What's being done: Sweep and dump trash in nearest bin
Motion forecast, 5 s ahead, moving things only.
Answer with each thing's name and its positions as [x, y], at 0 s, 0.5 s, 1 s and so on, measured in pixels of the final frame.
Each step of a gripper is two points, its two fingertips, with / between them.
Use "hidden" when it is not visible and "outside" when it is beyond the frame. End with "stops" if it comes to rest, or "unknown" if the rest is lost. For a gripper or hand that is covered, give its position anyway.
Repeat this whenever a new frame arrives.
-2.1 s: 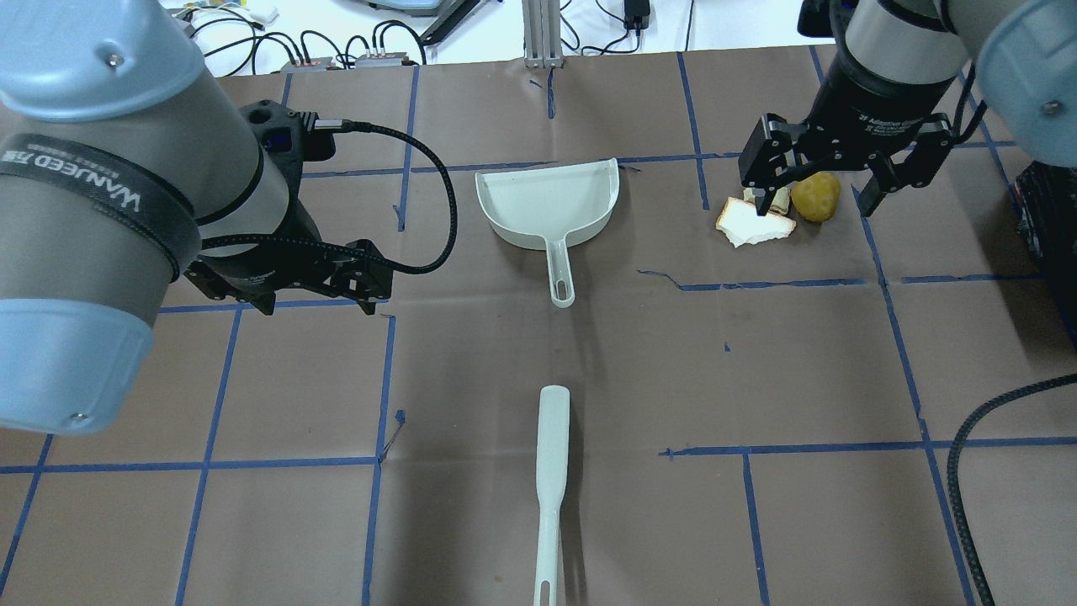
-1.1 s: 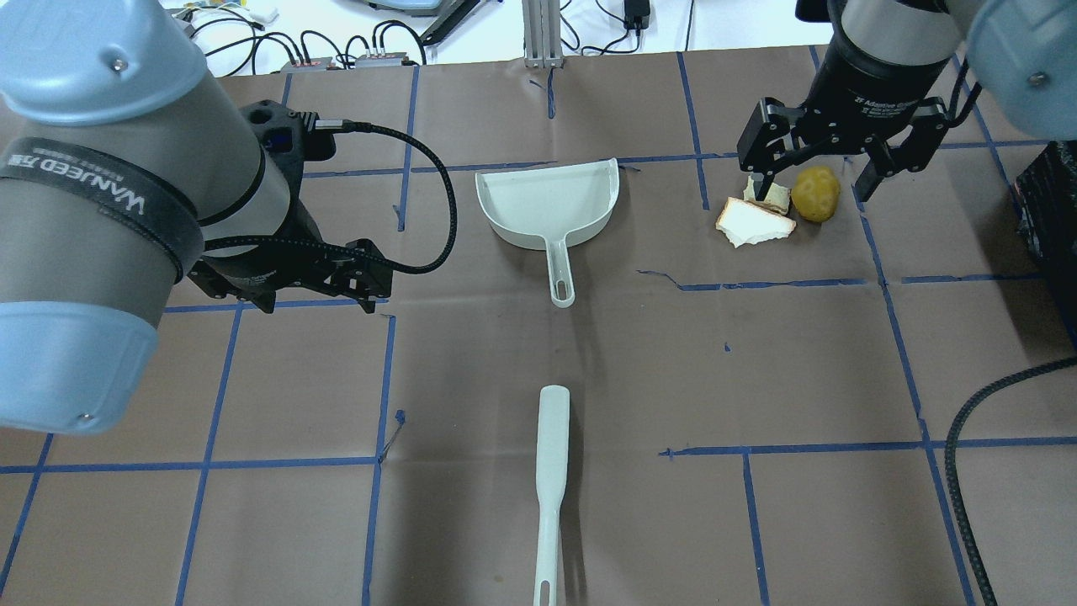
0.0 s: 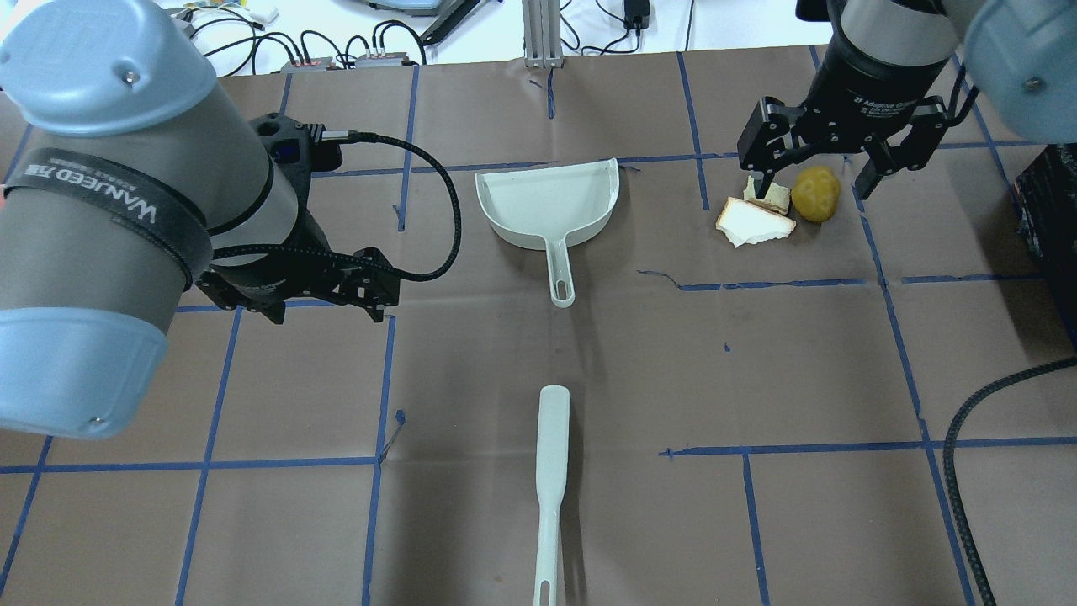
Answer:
white hand brush: [550, 493] [550, 493] [550, 493] [550, 493] [550, 493] [550, 493] [550, 493] [550, 493] [550, 493] [551, 494] [523, 491]
robot's left gripper: [288, 317]/[378, 315] [345, 370]/[429, 360] [417, 451]/[501, 442] [453, 515]/[532, 508] [484, 526]/[560, 522] [511, 529]/[584, 521] [508, 535]/[580, 530] [512, 538]/[577, 534] [524, 554]/[568, 552] [538, 562]/[570, 563] [534, 578]/[555, 578]

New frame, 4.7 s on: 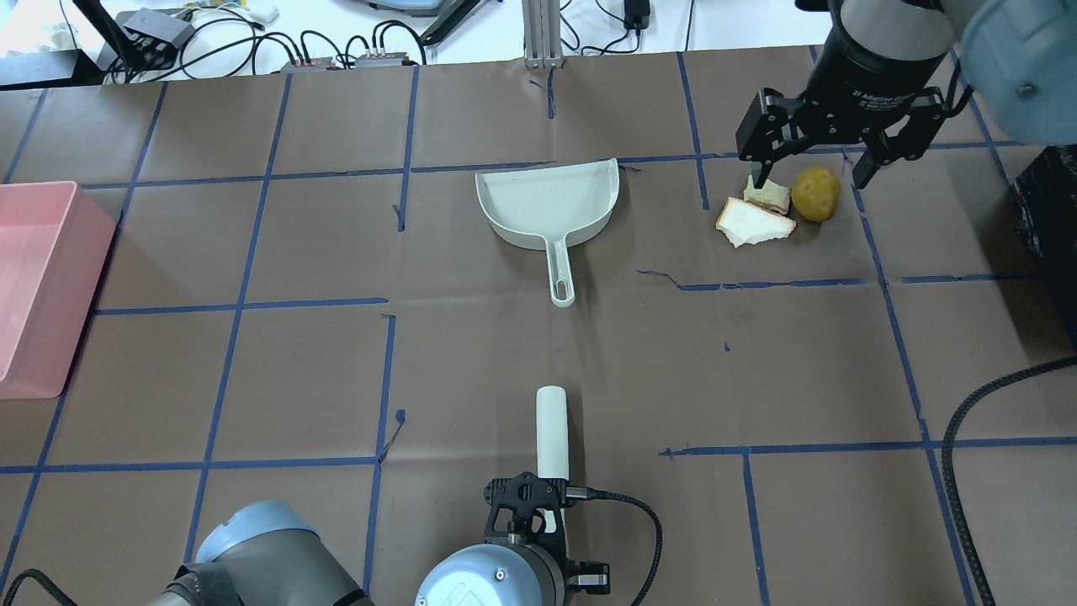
white hand brush: [552, 495] [507, 489] [460, 480] [376, 433] [318, 389] [308, 369] [311, 358] [316, 349] [323, 335] stops
robot's left gripper: [544, 566]/[565, 566] [521, 580]/[543, 581] [436, 556]/[459, 559] [342, 505]/[366, 508] [278, 454]/[304, 455] [271, 435]/[296, 435] [277, 428]/[303, 429] [281, 417]/[306, 417] [290, 398]/[314, 398] [304, 393]/[328, 391] [299, 399]/[324, 395]
robot's right gripper: [759, 182]/[852, 183] [759, 182]/[852, 183] [759, 183]/[852, 184] [754, 179]/[845, 180] [706, 187]/[795, 186] [643, 197]/[727, 196] [548, 229]/[625, 228] [521, 252]/[594, 249] [520, 264]/[584, 259] [529, 265]/[590, 260] [531, 267]/[591, 263]

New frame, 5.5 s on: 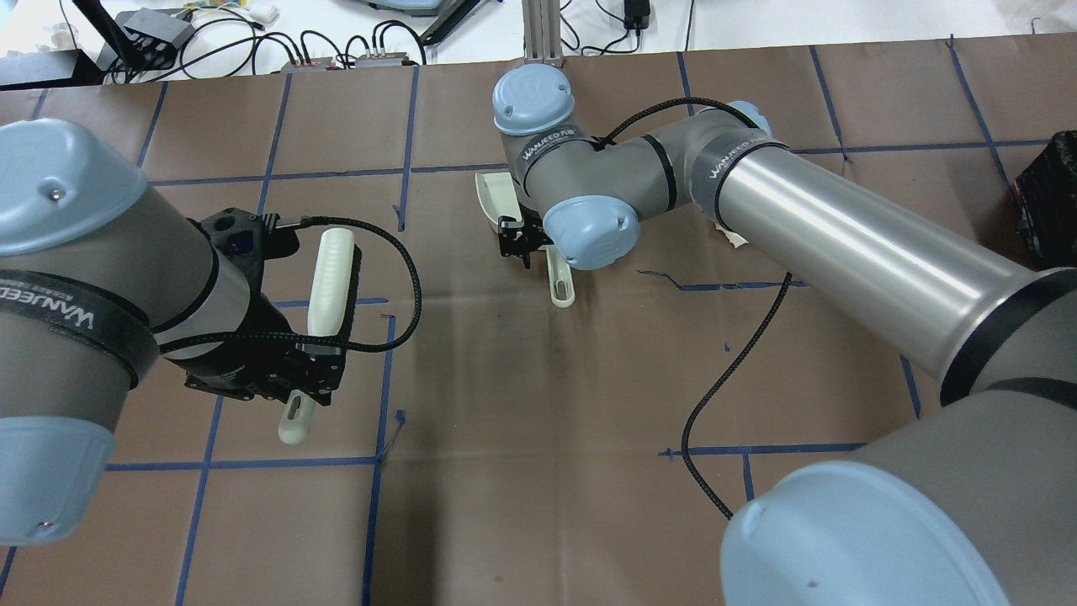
white hand brush: [325, 328] [301, 331] [291, 332] [295, 335] [302, 338] [304, 338] [305, 338] [306, 337] [308, 339] [313, 340] [317, 339]
pale green dustpan: [550, 212] [550, 212] [553, 209] [555, 197] [555, 175] [573, 166] [614, 160] [665, 154] [755, 154] [878, 161] [918, 159]
robot's left gripper: [299, 396]/[324, 393] [270, 398]/[296, 396] [263, 399]/[290, 397] [278, 404]/[304, 400] [282, 408]/[308, 404] [284, 408]/[310, 404] [284, 405]/[310, 401] [285, 405]/[311, 401] stops
robot's right gripper: [533, 264]/[592, 260] [539, 267]/[585, 264] [552, 265]/[574, 264] [552, 252]/[573, 251] [552, 237]/[574, 236] [566, 232]/[589, 231] [626, 220]/[651, 217] [721, 202]/[746, 196] [848, 205]/[871, 194] [979, 206]/[996, 190] [1050, 179]/[1058, 158]

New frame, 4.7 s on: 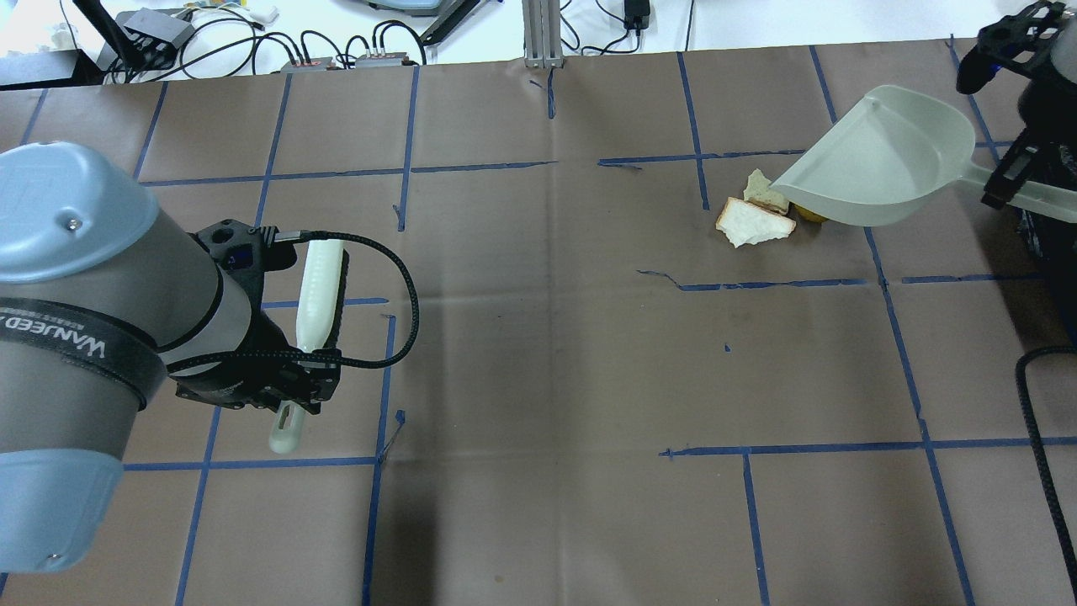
white hand brush: [313, 340] [318, 338] [320, 338] [320, 337] [406, 283] [531, 231] [601, 214] [643, 204] [684, 193] [697, 189] [706, 196]
pale green dustpan: [892, 160] [934, 162] [979, 184] [974, 195] [949, 197] [931, 201] [919, 207] [912, 208] [904, 207] stops
robot's left gripper: [290, 405]/[316, 402] [293, 404]/[318, 401] [295, 404]/[320, 401] [298, 399]/[323, 396] [380, 353]/[403, 351] [518, 288]/[540, 288] [583, 272]/[604, 272] [624, 262]/[643, 262] [662, 245]/[682, 244] [679, 236]/[698, 238] [680, 244]/[697, 247]
robot's right gripper: [1011, 197]/[1025, 178] [1071, 174]/[1075, 151] outside outside [1067, 182]/[1062, 162] [1046, 183]/[1040, 163] [1030, 190]/[1024, 171] [1021, 190]/[1014, 172] [1006, 188]/[999, 169] stops

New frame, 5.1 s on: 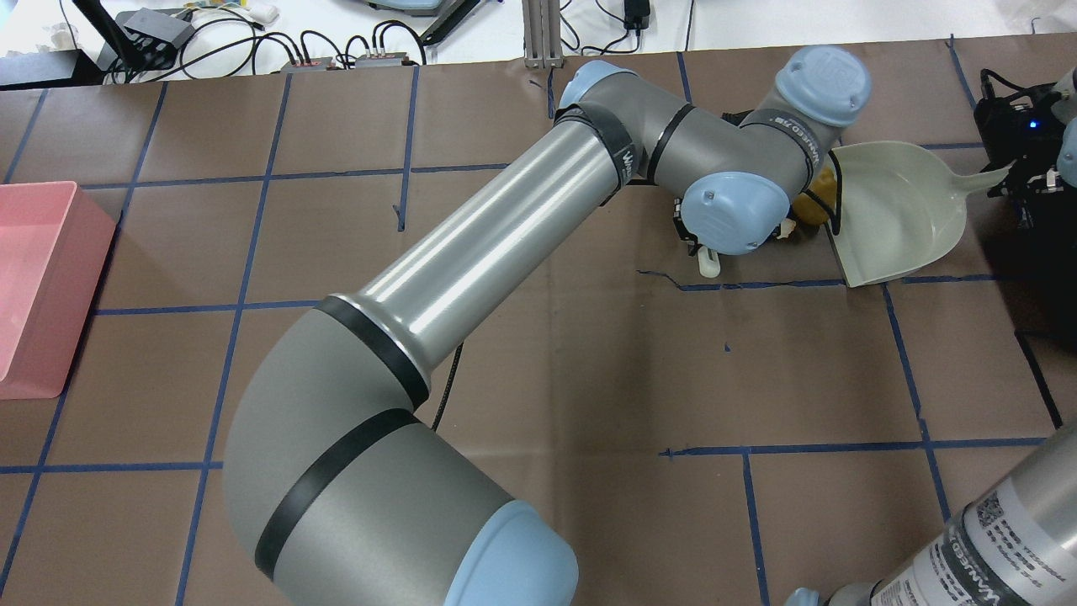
white hand brush: [708, 199] [733, 211] [763, 223] [820, 232] [875, 246] [914, 252] [905, 241] [846, 214] [787, 187] [759, 173] [731, 159]
large white bread piece: [757, 222] hidden hidden hidden hidden hidden hidden hidden [846, 224] [848, 218] [849, 213]
yellow potato: [814, 197] [814, 199] hidden hidden hidden hidden [897, 179] [898, 180] [899, 182] [901, 176] [903, 171]
robot's left gripper: [684, 246]/[701, 249] [705, 259]/[722, 262] [738, 270]/[756, 271] [807, 280]/[826, 278] [876, 305]/[896, 301] [925, 307]/[947, 300] [941, 311]/[962, 303] [861, 285]/[881, 280] [782, 252]/[803, 250] [742, 245]/[765, 245] [724, 237]/[748, 238]

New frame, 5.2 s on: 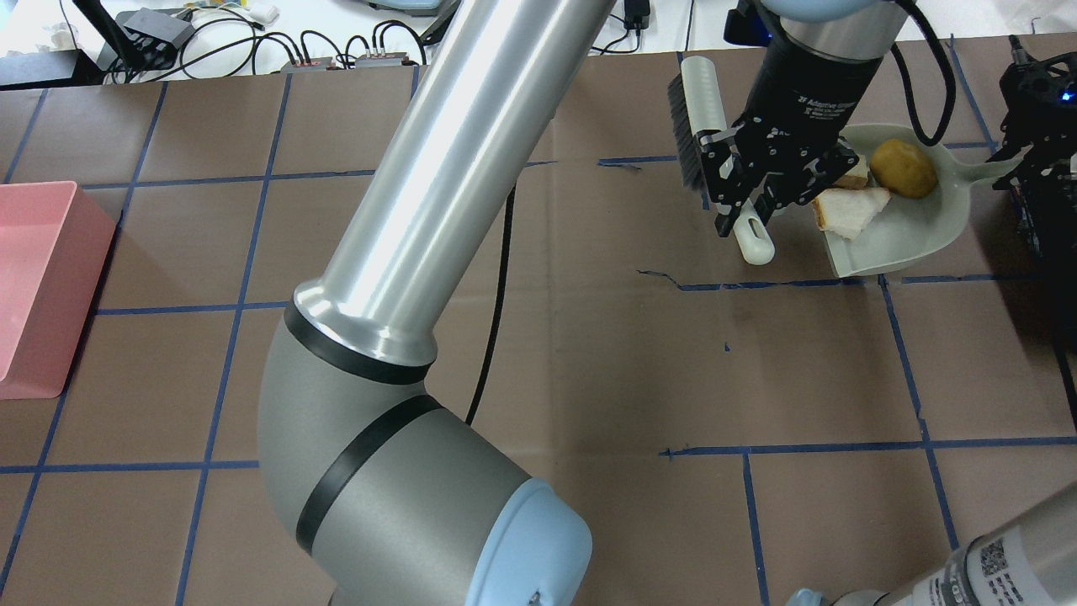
white hand brush: [719, 153] [673, 172] [620, 262] [567, 361] [550, 429] [553, 484] [546, 499] [520, 526] [501, 545] stops
pale green dustpan: [899, 195] [915, 191] [962, 198] [1012, 207] [1059, 211] [1072, 189] hidden hidden hidden hidden hidden
large white bread piece: [850, 210] [865, 209] [917, 217] [973, 225] [1034, 233] [1074, 229] hidden hidden hidden hidden hidden
small bread piece: [845, 172] [855, 166] [906, 171] [961, 178] [1024, 184] [1072, 180] hidden hidden hidden hidden hidden
yellow potato: [904, 168] [924, 162] [980, 168] [1040, 175] [1074, 177] hidden hidden hidden hidden hidden hidden
robot's left gripper: [716, 232]/[740, 232] [673, 247]/[697, 247] [612, 316]/[636, 316] [552, 417]/[575, 416] [523, 494]/[545, 494] [540, 548]/[562, 548] [534, 570]/[556, 569] [541, 580]/[567, 577] [544, 575]/[581, 572] [534, 536]/[597, 533] [507, 454]/[579, 458]
robot's right gripper: [1002, 185]/[995, 166] [1033, 180]/[1025, 159] [1071, 181]/[1063, 159] outside outside outside outside outside outside outside outside

